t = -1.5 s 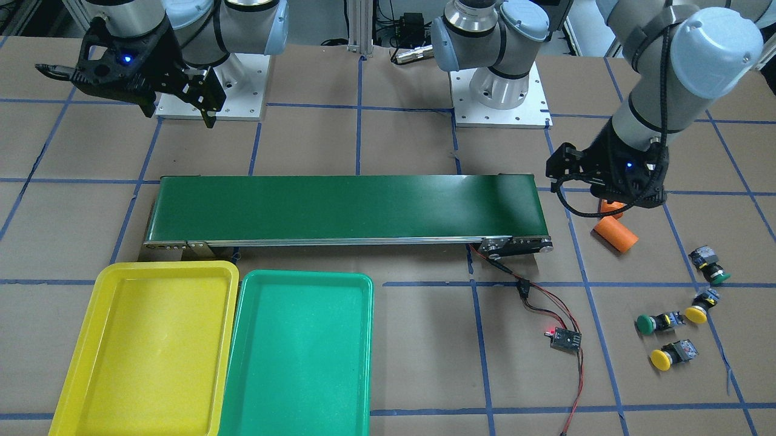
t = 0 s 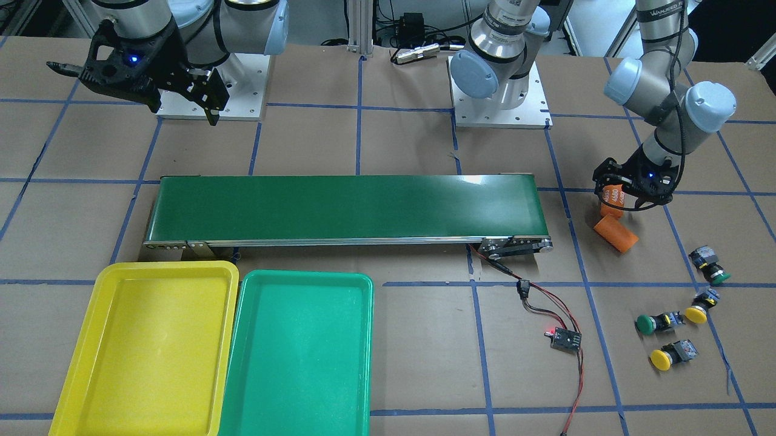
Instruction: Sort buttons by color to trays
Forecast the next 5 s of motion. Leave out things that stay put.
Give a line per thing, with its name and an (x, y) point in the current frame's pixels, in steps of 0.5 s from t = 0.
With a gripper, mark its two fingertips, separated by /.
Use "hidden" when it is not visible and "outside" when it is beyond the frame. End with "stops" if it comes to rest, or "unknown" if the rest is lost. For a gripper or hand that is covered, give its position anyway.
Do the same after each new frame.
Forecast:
orange cylinder with white lettering: (614, 197) (614, 194) (598, 191) (549, 187) (509, 184) (502, 186) (494, 188) (486, 189) (477, 190) (469, 190) (460, 190)
green push button: (660, 322) (660, 322) (660, 322) (660, 322) (660, 322) (660, 322) (660, 322) (660, 322) (660, 322) (655, 315) (646, 300)
robot's left gripper: (629, 205)/(594, 192) (617, 200)/(598, 192) (605, 193)/(585, 180) (537, 189)/(524, 170) (517, 194)/(508, 176) (521, 201)/(506, 174) (574, 214)/(543, 182) (646, 260)/(605, 229) (701, 320)/(662, 284) (695, 335)/(660, 300) (679, 330)/(660, 311)

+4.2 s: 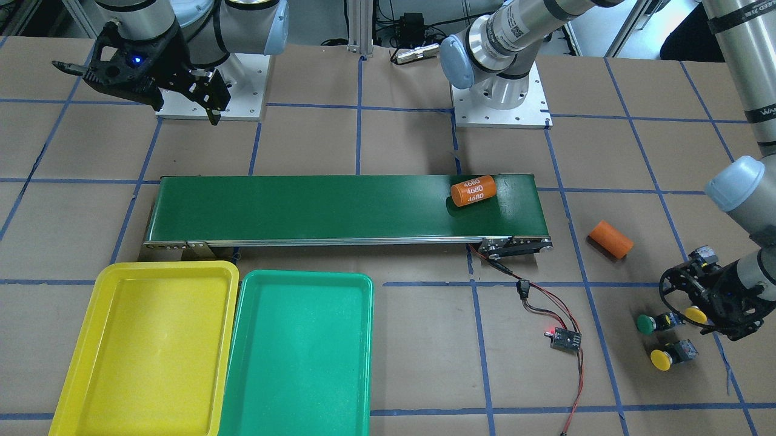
orange cylinder with white lettering: (473, 190) (464, 190) (456, 190) (448, 190) (440, 191) (431, 191) (422, 196) (415, 202) (409, 203) (400, 203) (389, 203)
green push button: (660, 322) (650, 308) (641, 293) (632, 279) (578, 245) (522, 212) (489, 208) (467, 207) (459, 207) (450, 207) (441, 207)
yellow push button: (673, 355) (673, 355) (673, 355) (673, 355) (673, 355) (673, 355) (673, 355) (673, 355) (673, 355) (667, 346) (659, 335)
robot's left gripper: (700, 329)/(664, 294) (691, 336)/(658, 303) (674, 322)/(661, 310) (639, 266)/(626, 258) (570, 208)/(556, 204) (515, 192)/(501, 191) (516, 189)/(486, 187) (569, 216)/(527, 213) (662, 287)/(616, 275) (709, 357)/(665, 330) (698, 367)/(659, 336)

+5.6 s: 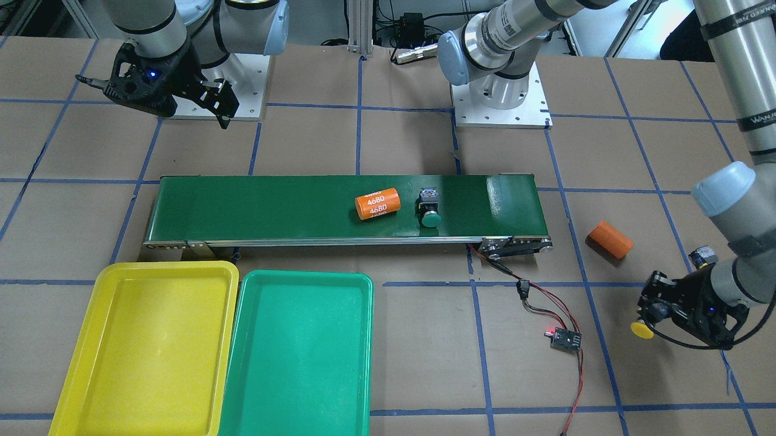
orange cylinder with white lettering: (377, 203) (368, 203) (359, 203) (350, 203) (340, 203) (332, 203) (323, 203) (314, 203) (306, 204) (299, 204) (290, 205)
plain orange cylinder: (611, 239) (611, 239) (611, 239) (611, 239) (611, 239) (611, 239) (611, 239) (611, 239) (607, 234) (602, 229) (581, 222)
green push button: (429, 207) (420, 207) (412, 207) (402, 207) (392, 207) (384, 207) (375, 208) (366, 208) (359, 208) (352, 208) (343, 208)
yellow push button: (650, 321) (589, 271) (528, 222) (492, 200) (480, 202) (472, 202) (463, 202) (455, 202) (448, 203) (441, 203) (433, 203)
robot's left gripper: (658, 318)/(640, 306) (600, 246)/(580, 240) (525, 196)/(506, 196) (499, 188)/(479, 190) (545, 195)/(505, 201) (604, 199)/(568, 209) (636, 218)/(605, 231) (627, 231)/(601, 243) (620, 240)/(605, 247) (607, 227)/(592, 237) (543, 208)/(533, 224)
robot's right gripper: (225, 126)/(177, 113) (226, 126)/(178, 113) (228, 127)/(180, 114) (229, 130)/(181, 117) (228, 134)/(180, 121) (227, 140)/(179, 128) (222, 155)/(174, 143) (224, 161)/(176, 149) (226, 167)/(179, 154) (237, 175)/(189, 165) (273, 194)/(225, 187)

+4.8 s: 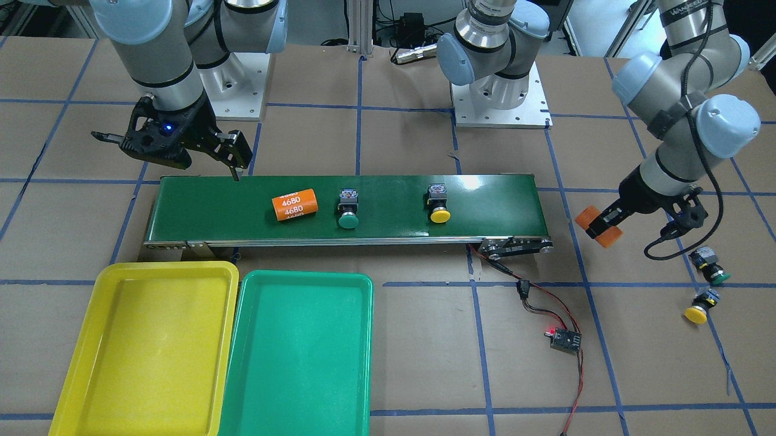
orange cylinder with white lettering: (295, 205) (283, 205) (271, 206) (260, 206) (250, 206) (241, 206) (230, 206) hidden hidden hidden (190, 208)
plain orange cylinder: (599, 226) (556, 217) (513, 207) (489, 202) (480, 202) (472, 202) (463, 202) (454, 202) (445, 202) (436, 202) (427, 202)
green push button: (348, 208) (337, 208) (325, 208) (315, 209) (307, 211) (303, 214) (280, 255) (275, 292) (279, 322) (284, 353) (285, 362)
yellow push button: (438, 203) (427, 203) (416, 203) (406, 203) (397, 203) (389, 203) (380, 203) (370, 204) (361, 204) (351, 205) (343, 205)
yellow push button: (701, 306) (701, 306) (701, 306) (701, 306) (701, 306) (701, 306) (701, 306) (695, 299) (686, 287) (677, 276) (621, 237)
robot's left gripper: (573, 216)/(561, 230) (510, 199)/(503, 217) (500, 192)/(494, 210) (539, 190)/(520, 222) (626, 208)/(600, 230) (713, 247)/(676, 260) (751, 297)/(706, 293) (733, 314)/(691, 297) (715, 304)/(682, 289) (692, 284)/(678, 278) (616, 227)/(602, 223)
robot's right gripper: (256, 186)/(207, 178) (295, 206)/(247, 199) (331, 220)/(286, 214) (336, 216)/(293, 210) (327, 212)/(295, 206) (315, 214)/(296, 210) (293, 249)/(273, 244) (287, 325)/(267, 320) (294, 346)/(260, 335) (283, 262)/(234, 247) (287, 203)/(240, 189)

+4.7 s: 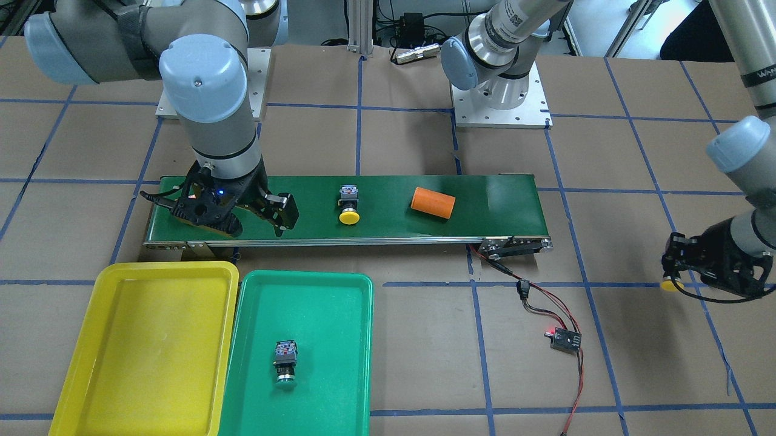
orange cylinder with white lettering: hidden (190, 208) (180, 207) (170, 207) (158, 208) (139, 217) (112, 238) (92, 257) stops
plain orange cylinder: (433, 202) (424, 202) (414, 202) (405, 202) (396, 202) (387, 202) (379, 202) (370, 202) (363, 202) (354, 203) (344, 203)
yellow push button: (348, 205) (340, 205) (329, 205) (320, 205) (311, 205) (302, 206) (276, 216) (222, 243) (153, 285) (125, 308) (137, 314)
yellow push button: (674, 272) (597, 221) (516, 194) (491, 194) (479, 199) (470, 199) (461, 199) (453, 199) (447, 199) (439, 199) (429, 199)
green push button: hidden (709, 265) (709, 265) (709, 265) (709, 265) (709, 265) (709, 265) (709, 265) (709, 265) (674, 253) (606, 229)
robot's left gripper: (676, 267)/(661, 262) (595, 211)/(580, 209) (523, 185)/(508, 183) (494, 184)/(479, 182) (533, 198)/(499, 195) (633, 207)/(592, 210) (703, 227)/(667, 239) (729, 250)/(696, 263) (723, 261)/(696, 271) (715, 255)/(701, 259) (656, 236)/(637, 236)
robot's right gripper: (280, 233)/(231, 218) (293, 199)/(246, 186) (312, 200)/(266, 191) (323, 204)/(278, 200) (331, 206)/(287, 203) (322, 204)/(288, 200) (296, 208)/(276, 206) (223, 245)/(200, 240) (140, 296)/(119, 290) (157, 312)/(129, 304) (169, 275)/(121, 264)

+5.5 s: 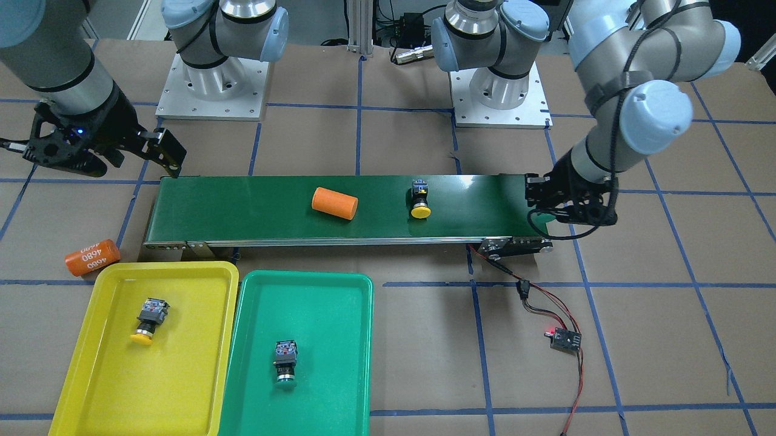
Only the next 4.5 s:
plain orange cylinder: (335, 203) (326, 203) (317, 202) (308, 202) (299, 201) (291, 201) (284, 201) (275, 201) (266, 202) (256, 202)
yellow push button: (420, 199) (411, 199) (403, 199) (394, 199) (385, 199) (377, 199) (370, 199) (361, 199) (352, 199) (344, 200)
green push button: (541, 206) (517, 206) (494, 206) (486, 206) (476, 206) (467, 206) (460, 206) (452, 206) (443, 206) (434, 206)
robot's left gripper: (551, 205)/(532, 203) (508, 200)/(490, 199) (508, 203)/(482, 202) (541, 198)/(493, 196) (558, 162)/(499, 157) (580, 157)/(519, 153) (603, 165)/(545, 165) (583, 159)/(526, 158) (590, 159)/(530, 158) (596, 157)/(533, 155)
robot's right gripper: (176, 177)/(124, 166) (194, 156)/(141, 148) (196, 155)/(144, 147) (199, 154)/(146, 147) (212, 153)/(159, 146) (234, 151)/(182, 147) (253, 154)/(203, 151) (270, 165)/(222, 163) (314, 189)/(269, 184) (338, 198)/(295, 192)

